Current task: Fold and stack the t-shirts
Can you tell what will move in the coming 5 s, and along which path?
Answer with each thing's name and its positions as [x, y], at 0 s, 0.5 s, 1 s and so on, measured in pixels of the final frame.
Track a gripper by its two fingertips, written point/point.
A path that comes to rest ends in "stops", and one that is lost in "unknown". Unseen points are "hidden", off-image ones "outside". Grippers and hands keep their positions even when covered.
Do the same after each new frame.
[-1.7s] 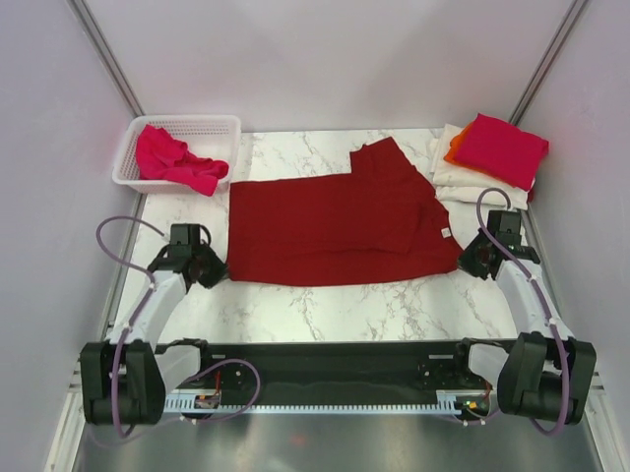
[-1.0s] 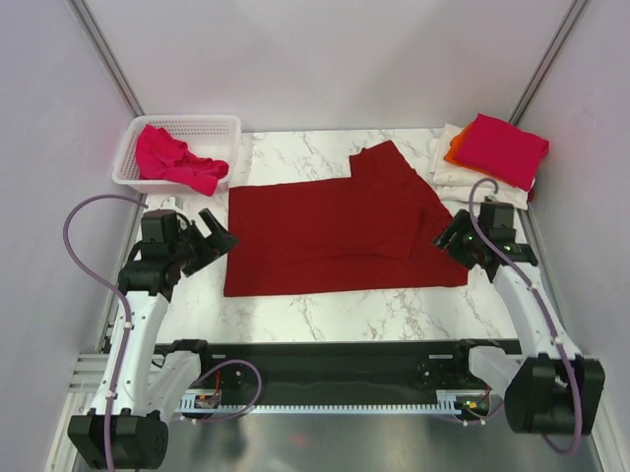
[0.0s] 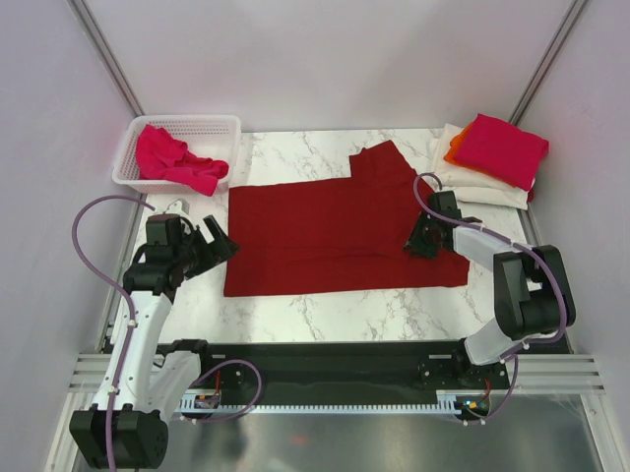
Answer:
robot's left gripper: [210, 261]/[237, 247] [210, 261]/[237, 247] [209, 260]/[236, 246] [209, 259]/[236, 246] [209, 259]/[236, 245] [209, 260]/[236, 246] [209, 260]/[236, 246] [209, 260]/[236, 247] [225, 246]/[253, 236] [238, 202]/[264, 192] [250, 185]/[275, 177]
robot's right gripper: [403, 248]/[411, 252] [403, 245]/[403, 245] [382, 215]/[385, 217] [361, 174]/[381, 181] [385, 138]/[404, 146] [392, 138]/[408, 146] [380, 140]/[390, 145] [385, 147]/[385, 147] [397, 141]/[397, 141] [426, 137]/[426, 137] [451, 153]/[451, 153]

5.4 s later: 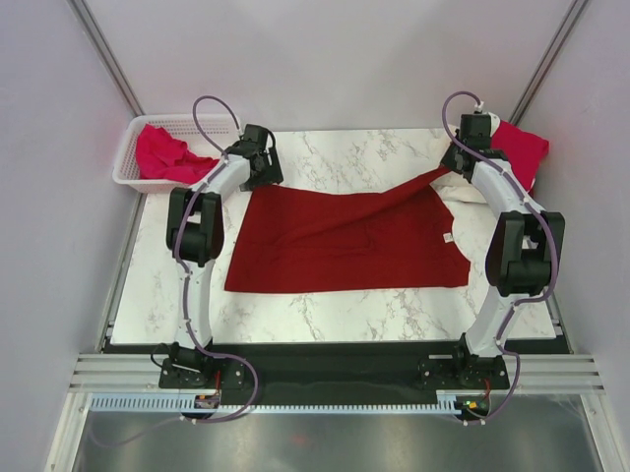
robot's left gripper: [253, 189]/[277, 183] [253, 188]/[274, 184] [267, 185]/[271, 184] [261, 182]/[261, 182] [240, 172]/[240, 172] [236, 184]/[236, 184] [233, 203]/[233, 203] [236, 213]/[236, 213] [214, 228]/[244, 223] [229, 222]/[257, 218] [245, 250]/[271, 247]
robot's right gripper: [450, 162]/[450, 162] [449, 165]/[449, 165] [448, 169]/[448, 169] [424, 126]/[424, 126] [419, 134]/[419, 134] [414, 162]/[414, 162] [427, 186]/[427, 186] [440, 206]/[440, 206] [441, 231]/[452, 237] [426, 232]/[447, 242] [395, 224]/[412, 232]

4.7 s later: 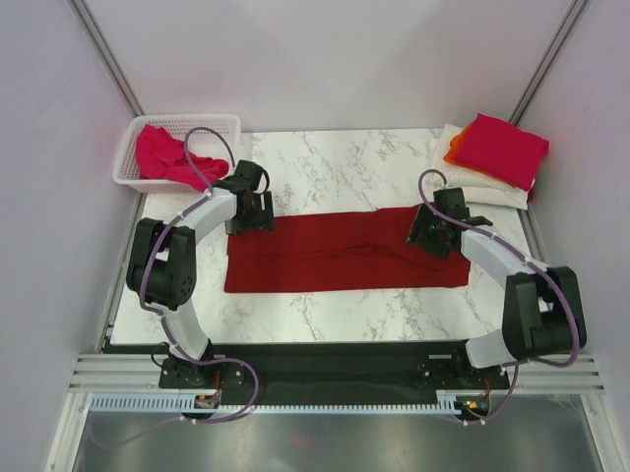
dark red t-shirt: [348, 250] [336, 241] [325, 238] [327, 238] [328, 238] [328, 238] [328, 238] [332, 238] [339, 239] stops
robot's left gripper: [241, 233]/[268, 230] [254, 257]/[280, 255] [283, 305]/[311, 302] [336, 303]/[367, 300] [262, 246]/[291, 238] [250, 258]/[280, 252] [245, 269]/[275, 264] [247, 278]/[277, 274] [270, 330]/[296, 329] [288, 331]/[305, 325] [296, 331]/[305, 329]
robot's right gripper: [406, 242]/[426, 251] [376, 202]/[393, 208] [331, 160]/[351, 168] [327, 142]/[347, 150] [363, 187]/[390, 194] [356, 324]/[383, 327] [345, 331]/[359, 333] [367, 329]/[367, 329] [372, 325]/[389, 329] [375, 325]/[388, 327] [373, 327]/[383, 329]

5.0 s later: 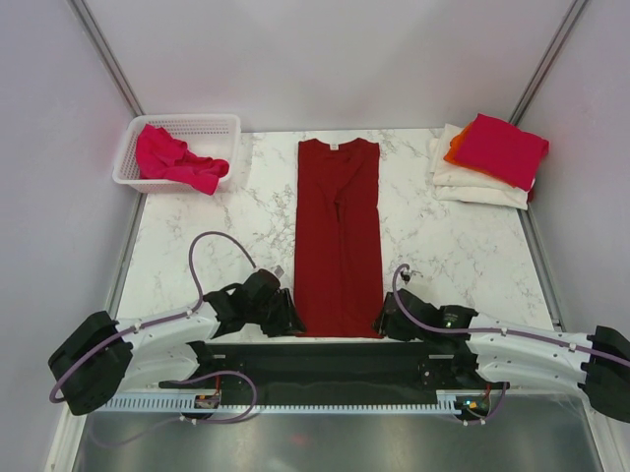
dark red t-shirt: [339, 239] [339, 239] [342, 236] [342, 217] [342, 209] [342, 207] [342, 207] [342, 207] [342, 207] [341, 207] [339, 214]
robot's left gripper: [296, 331]/[305, 329] [300, 330]/[300, 330] [304, 328]/[304, 328] [316, 269]/[316, 269] [310, 230]/[310, 230] [308, 221]/[308, 221] [287, 189]/[309, 181] [280, 251]/[302, 246] [284, 271]/[302, 264] [299, 269]/[306, 266] [304, 271]/[304, 271]
robot's right gripper: [373, 327]/[384, 330] [380, 332]/[380, 332] [389, 334]/[389, 334] [386, 259]/[386, 259] [386, 224]/[386, 224] [381, 214]/[381, 214] [384, 178]/[406, 185] [381, 256]/[402, 263] [377, 260]/[394, 267] [379, 262]/[386, 265] [382, 267]/[382, 267]

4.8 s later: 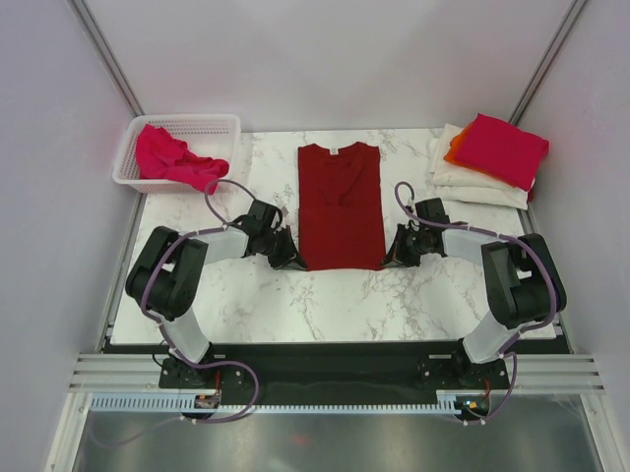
dark red t-shirt: [341, 207] [337, 227] [338, 237] [338, 229] [337, 225] [336, 220] stops
robot's left gripper: [305, 267]/[305, 267] [304, 289]/[304, 289] [298, 277]/[298, 277] [295, 234]/[295, 234] [291, 210]/[291, 210] [271, 163]/[293, 153] [282, 160]/[309, 152] [260, 208]/[294, 212] [235, 243]/[267, 244] [235, 234]/[266, 234] [235, 232]/[265, 232]
robot's right gripper: [382, 265]/[382, 265] [380, 280]/[380, 280] [392, 279]/[392, 279] [387, 224]/[387, 224] [383, 200]/[383, 200] [373, 147]/[398, 157] [369, 186]/[395, 195] [365, 195]/[389, 204] [363, 196]/[386, 204] [360, 192]/[379, 199] [361, 201]/[361, 201]

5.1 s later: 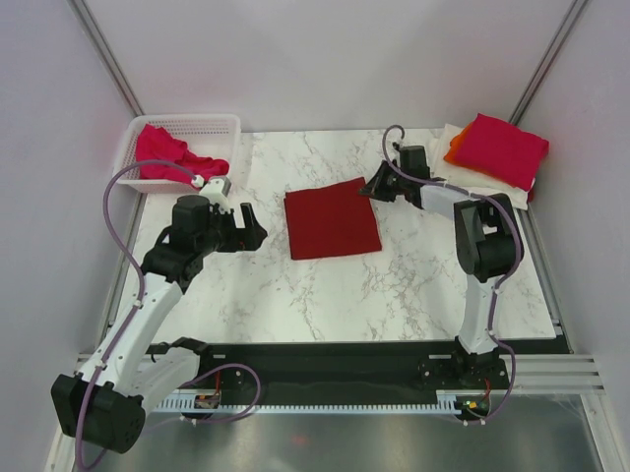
dark red t-shirt: [332, 220] [360, 177] [411, 131] [478, 131] [493, 158] stops
robot's left gripper: [234, 232]/[264, 232] [232, 231]/[263, 231] [233, 231]/[263, 231] [234, 234]/[264, 234] [234, 235]/[264, 235] [234, 234]/[264, 234] [227, 232]/[258, 232] [216, 242]/[248, 246] [207, 237]/[238, 237] [209, 228]/[240, 229] [208, 227]/[238, 228]
robot's right gripper: [361, 193]/[361, 193] [368, 143]/[368, 143] [402, 87]/[402, 87] [541, 108]/[557, 130] [539, 129]/[558, 155] [506, 117]/[532, 140] [372, 194]/[400, 197] [339, 241]/[367, 234] [361, 239]/[392, 232] [368, 238]/[399, 237] [378, 223]/[412, 223]

